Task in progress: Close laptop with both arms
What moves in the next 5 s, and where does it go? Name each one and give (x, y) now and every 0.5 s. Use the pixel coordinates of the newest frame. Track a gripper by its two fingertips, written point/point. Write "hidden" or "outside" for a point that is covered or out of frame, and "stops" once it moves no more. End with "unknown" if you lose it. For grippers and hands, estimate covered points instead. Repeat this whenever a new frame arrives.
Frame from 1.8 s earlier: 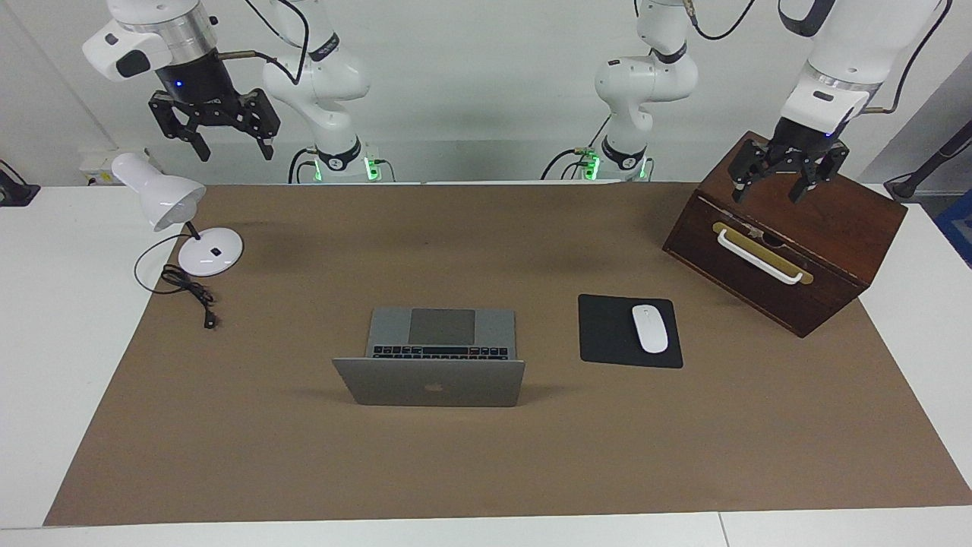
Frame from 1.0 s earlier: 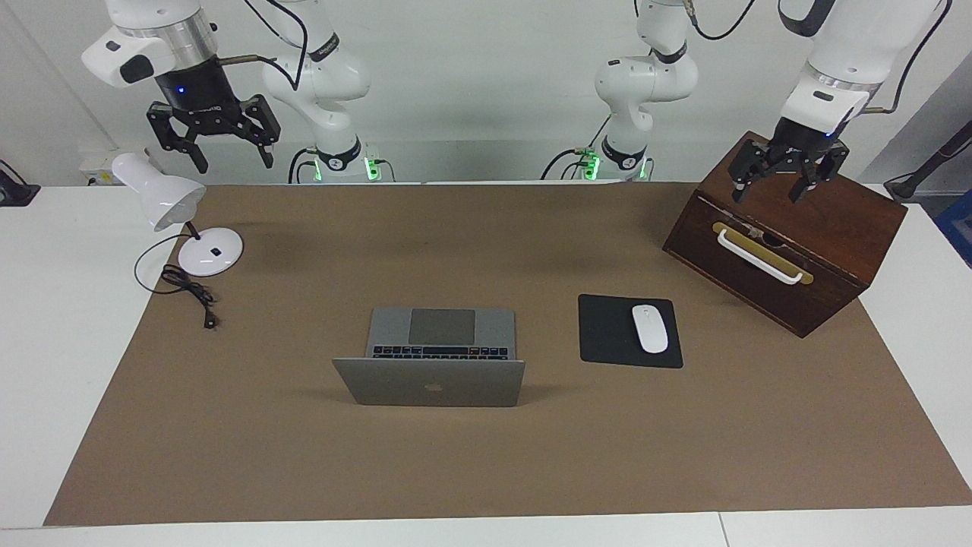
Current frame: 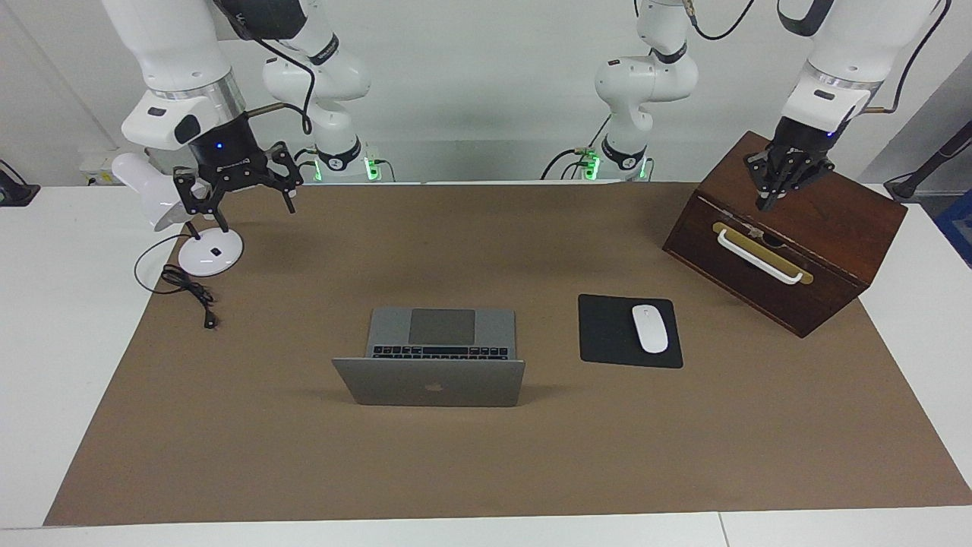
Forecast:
robot's left gripper: (763, 206)/(766, 206) (751, 210)/(752, 210) (704, 224)/(705, 225) (701, 227)/(702, 227) (662, 241)/(663, 241) (621, 250)/(622, 250) (589, 258)/(589, 259) (561, 282)/(561, 282) (547, 296)/(547, 296) (527, 308)/(528, 308) (509, 306)/(510, 307)
robot's right gripper: (228, 228)/(289, 211) (258, 248)/(314, 225) (270, 270)/(322, 242) (296, 295)/(343, 264) (303, 297)/(349, 266) (315, 302)/(352, 267) (317, 310)/(352, 275) (323, 331)/(358, 295) (317, 350)/(351, 312) (322, 367)/(355, 327) (343, 363)/(372, 324)

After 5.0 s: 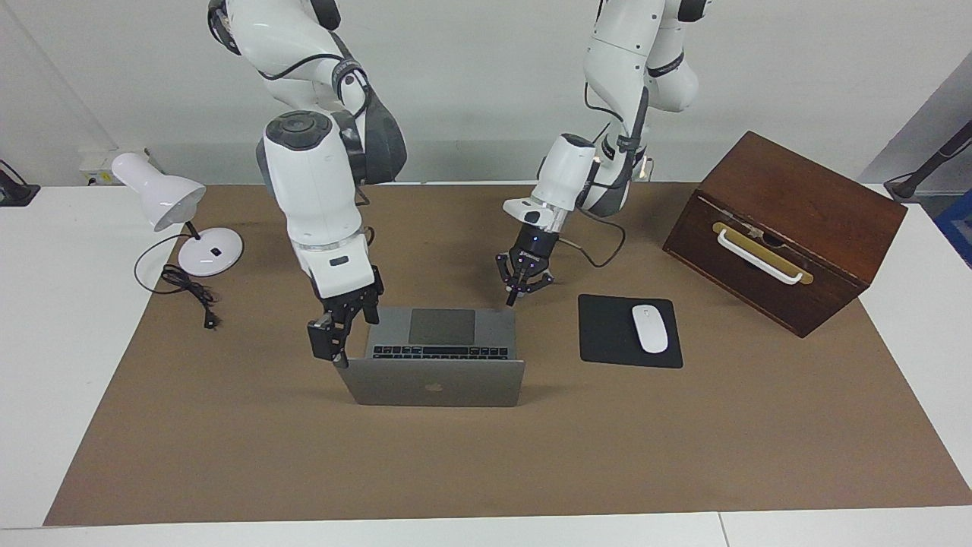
robot's right gripper: (343, 363)/(372, 324) (361, 363)/(388, 323) (361, 363)/(388, 324) (366, 362)/(393, 323) (374, 363)/(400, 324) (384, 370)/(409, 330) (405, 365)/(425, 325) (421, 358)/(440, 318) (431, 348)/(452, 309) (431, 343)/(452, 304) (430, 340)/(452, 302)

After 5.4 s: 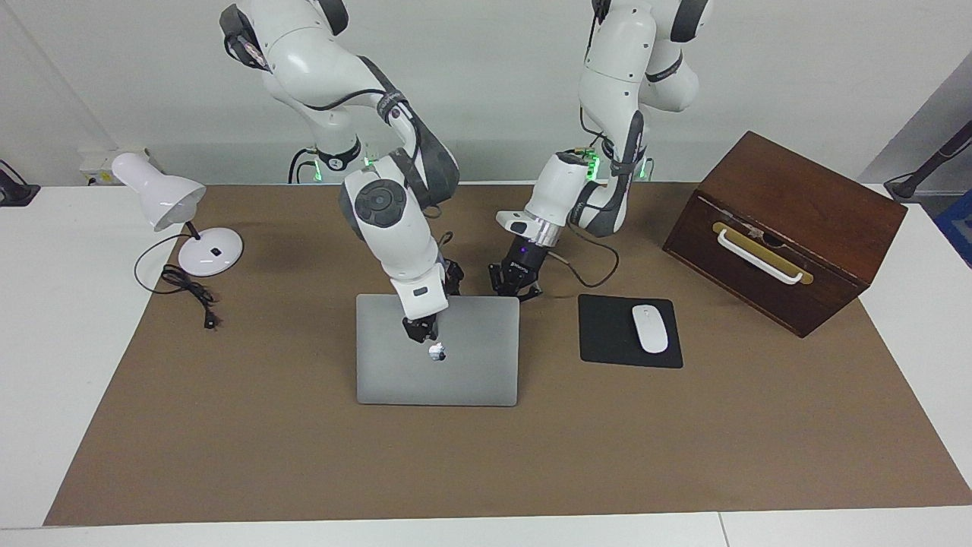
robot's right gripper: (432, 337)/(455, 300) (434, 336)/(457, 300) (435, 335)/(458, 301) (437, 335)/(459, 302) (438, 335)/(461, 301) (448, 325)/(470, 292) stops

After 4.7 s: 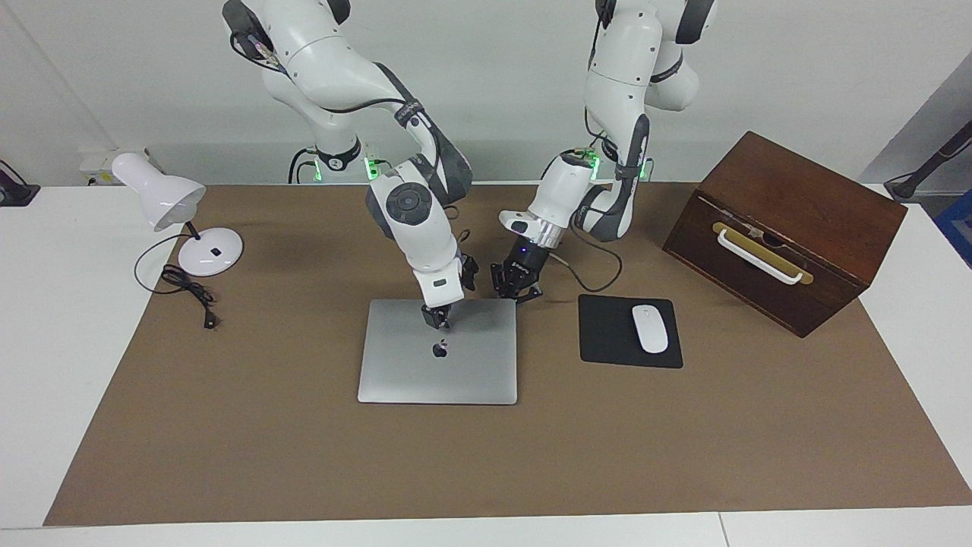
robot's right gripper: (447, 324)/(470, 291) (448, 324)/(471, 292) (449, 323)/(471, 291) (449, 323)/(472, 291) (450, 323)/(472, 291) (449, 318)/(472, 285) (447, 310)/(471, 278) (442, 300)/(467, 268) (435, 293)/(461, 260) (429, 290)/(456, 258) (413, 280)/(443, 249)

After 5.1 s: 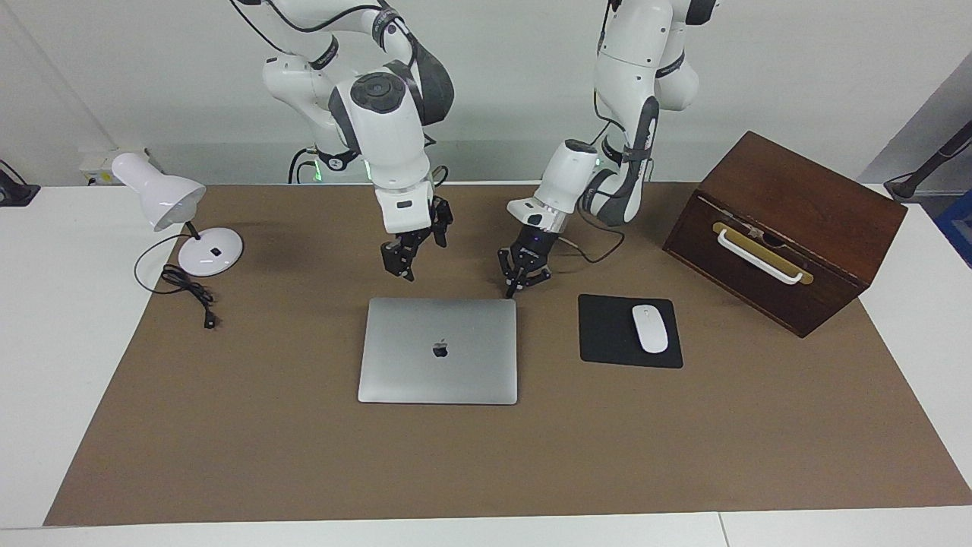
robot's left gripper: (508, 297)/(508, 297) (510, 290)/(511, 290) (520, 280)/(521, 280) (522, 262)/(522, 262) (527, 243)/(528, 243) (532, 215)/(532, 215) (556, 194)/(556, 194) (602, 195)/(602, 195) (662, 192)/(663, 192) (716, 186)/(716, 186) (753, 182)/(753, 182)
robot's right gripper: (410, 278)/(440, 247) (389, 254)/(423, 225) (359, 242)/(398, 215) (281, 235)/(331, 213) (245, 227)/(300, 212) (246, 216)/(302, 203) (249, 215)/(304, 204) (237, 215)/(293, 207) (211, 211)/(268, 209) (221, 211)/(277, 210) (232, 211)/(288, 210)

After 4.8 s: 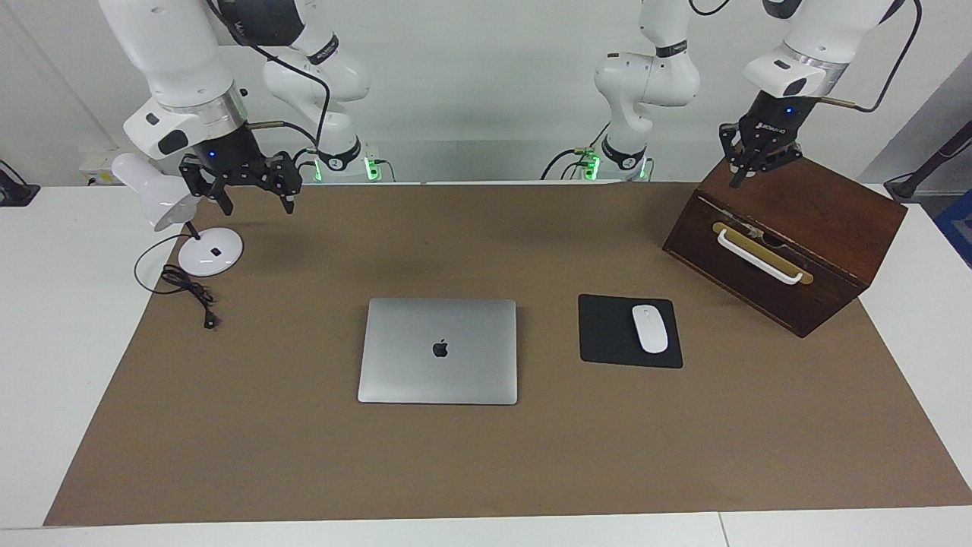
robot's left gripper: (736, 183)/(736, 183) (764, 181)/(765, 181) (775, 179)/(776, 180) (762, 177)/(791, 179) (742, 171)/(795, 171) (748, 174)/(802, 171) (756, 187)/(810, 184) (745, 200)/(798, 197) (740, 197)/(790, 193) stops

